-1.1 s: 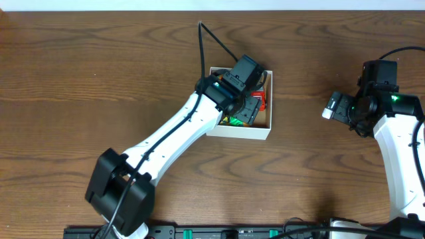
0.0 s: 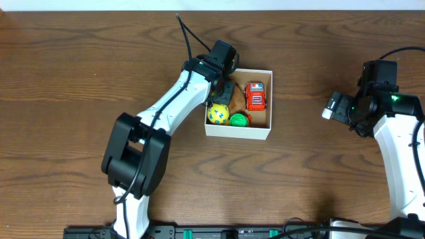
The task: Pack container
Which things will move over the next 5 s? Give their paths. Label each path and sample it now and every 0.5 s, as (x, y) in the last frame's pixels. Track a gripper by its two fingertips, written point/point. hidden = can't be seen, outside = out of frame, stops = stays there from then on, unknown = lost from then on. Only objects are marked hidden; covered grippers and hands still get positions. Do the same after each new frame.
white cardboard box: (239, 103) (245, 104) (248, 106) (248, 106) (234, 104) stops
brown plush toy: (233, 96) (239, 96) (242, 96) (242, 96) (224, 96) stops
red toy truck: (256, 96) (261, 99) (266, 102) (266, 102) (249, 97) (245, 96) stops
robot's left gripper: (220, 96)/(221, 96) (235, 95)/(236, 96) (218, 68)/(219, 69) (144, 81)/(145, 81) (130, 83)/(131, 83) (129, 84)/(133, 83) (113, 88)/(149, 81) (111, 105)/(151, 102) (104, 163)/(142, 159) stops
robot's right gripper: (329, 110)/(362, 125) (324, 110)/(357, 123) (324, 110)/(356, 123) (310, 101)/(324, 105) (265, 94)/(279, 94) (282, 93)/(307, 94) (309, 79)/(345, 82) (338, 91)/(380, 101) (335, 142)/(375, 153) (328, 145)/(366, 154) (327, 145)/(365, 154)

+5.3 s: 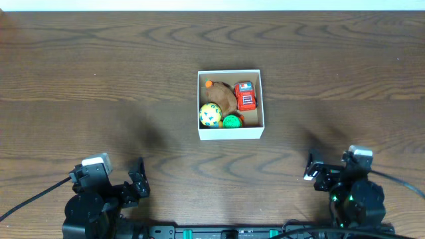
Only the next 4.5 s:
robot's left gripper: (103, 164)/(141, 159) (103, 164)/(141, 159) (103, 164)/(141, 159) (103, 164)/(141, 159) (98, 171)/(135, 162) (103, 141)/(138, 134) (104, 137)/(139, 132) stops
robot's right gripper: (312, 149)/(346, 154) (307, 132)/(345, 129) (304, 136)/(341, 132) stops

